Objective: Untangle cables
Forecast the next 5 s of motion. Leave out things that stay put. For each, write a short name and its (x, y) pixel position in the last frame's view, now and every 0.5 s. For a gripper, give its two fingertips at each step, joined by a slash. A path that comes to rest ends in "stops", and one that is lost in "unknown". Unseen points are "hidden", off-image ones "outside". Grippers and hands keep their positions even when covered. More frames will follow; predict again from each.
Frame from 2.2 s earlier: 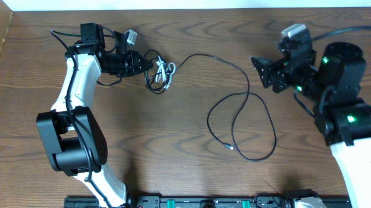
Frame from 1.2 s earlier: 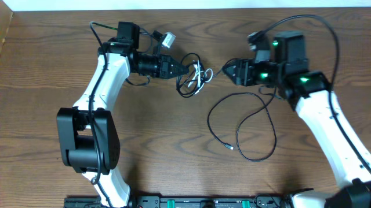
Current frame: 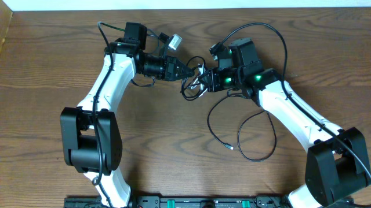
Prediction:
white cable: (201, 80) (195, 79) (190, 73) (186, 73) (182, 80) (180, 85) (180, 85) (180, 85) (182, 84) (184, 84) (191, 86)
long black cable: (240, 106) (238, 106) (234, 105) stops
coiled black cable: (192, 81) (185, 90) (177, 90) (172, 91) (169, 92) (168, 92) (168, 92) (168, 92) (171, 92) (173, 92) (181, 93)
robot's left gripper: (193, 73)/(193, 73) (179, 76)/(180, 76) (168, 77)/(169, 77) (159, 79)/(160, 78) (157, 79)/(158, 78) (156, 79)/(157, 78) (156, 79)/(157, 78) (156, 79)/(158, 78) (159, 79)/(159, 78) (167, 78)/(168, 78) (182, 81)/(182, 81)
robot's right gripper: (199, 79)/(199, 79) (189, 69)/(189, 69) (196, 60)/(196, 60) (206, 64)/(206, 64) (230, 46)/(230, 46) (235, 63)/(259, 47) (213, 72)/(236, 56) (186, 89)/(205, 78) (180, 96)/(197, 91) (180, 92)/(194, 89) (183, 91)/(194, 88)

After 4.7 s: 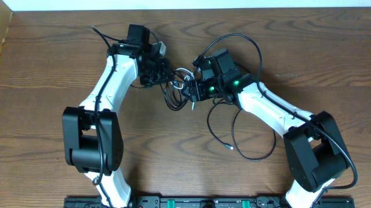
white cable: (186, 84) (194, 87) (194, 79) (195, 78) (193, 78) (192, 77) (192, 77) (191, 77) (190, 73) (190, 67) (196, 60)
coiled black cable: (176, 92) (184, 94) (180, 94) (181, 89) stops
robot's left gripper: (172, 79)/(173, 79) (183, 81)/(184, 81) (172, 79)/(173, 79) stops
robot's right gripper: (182, 91)/(194, 89) (189, 90)/(189, 90) (191, 81)/(191, 81) (201, 62)/(201, 62) (217, 56)/(218, 56) (205, 71)/(224, 60) (199, 81)/(216, 73) (193, 87)/(196, 86) (183, 83)/(183, 83) (187, 69)/(187, 69) (195, 36)/(195, 36)

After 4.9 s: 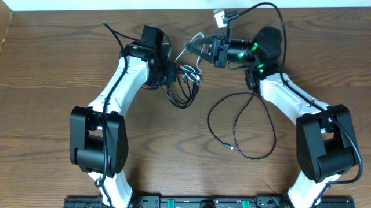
white cable: (192, 62) (213, 55) (218, 71) (224, 73) (233, 78) (226, 84) (223, 85) stops
robot's left gripper: (170, 80)/(171, 80) (170, 80)/(171, 80) (170, 80)/(171, 79) (163, 78)/(164, 78) (162, 78)/(163, 78) (170, 79)/(171, 79) (174, 79)/(175, 79) stops
robot's right gripper: (190, 43)/(190, 43) (215, 21)/(215, 21) (223, 51)/(223, 51) (247, 73)/(247, 73) (276, 63)/(277, 63) (262, 67)/(278, 71) (228, 79)/(241, 80) (212, 78)/(221, 77) (201, 78)/(210, 77) (200, 79)/(208, 78) (198, 78)/(206, 77)

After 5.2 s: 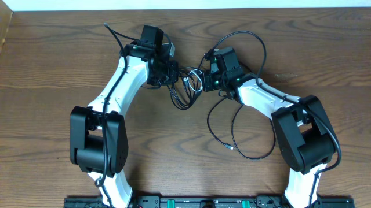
white cable: (220, 84) (221, 84) (217, 73) (240, 62) (262, 51) (273, 62) (275, 75) (269, 85) (255, 90) (247, 88) (246, 88)
robot's right gripper: (200, 78)/(204, 77) (201, 75)/(201, 75) (213, 52)/(213, 52) (260, 40)/(260, 40) (328, 50)/(328, 50) outside outside outside (356, 91)/(356, 91) (315, 86)/(337, 101) (276, 77)/(296, 89)

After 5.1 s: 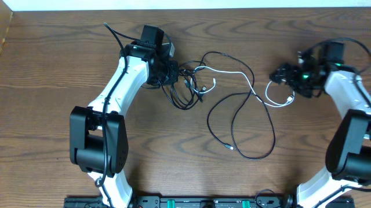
white cable: (246, 88) (245, 88) (242, 87) (241, 87) (238, 86) (239, 82) (245, 74) (282, 79) (319, 99) (327, 99) (332, 87)
robot's right gripper: (268, 76)/(288, 86) (232, 69)/(254, 70) (222, 71)/(246, 68) (219, 78)/(241, 71) (214, 81)/(232, 68) (218, 79)/(218, 79) (235, 46)/(235, 46) (315, 40)/(315, 40) (364, 57)/(364, 57) (356, 68)/(356, 68) outside

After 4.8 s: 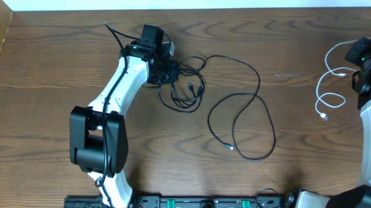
white cable: (333, 83) (332, 94) (330, 105) (329, 106) (328, 107) (329, 105) (333, 99) (339, 86) (344, 73) (347, 68) (345, 78)
robot's right gripper: outside outside (339, 97)/(344, 100) (323, 104)/(334, 113) (317, 104)/(323, 109) (326, 93)/(326, 93) (331, 82)/(331, 82) (364, 34)/(364, 34) (364, 27)/outside (342, 49)/(369, 64) (351, 81)/outside

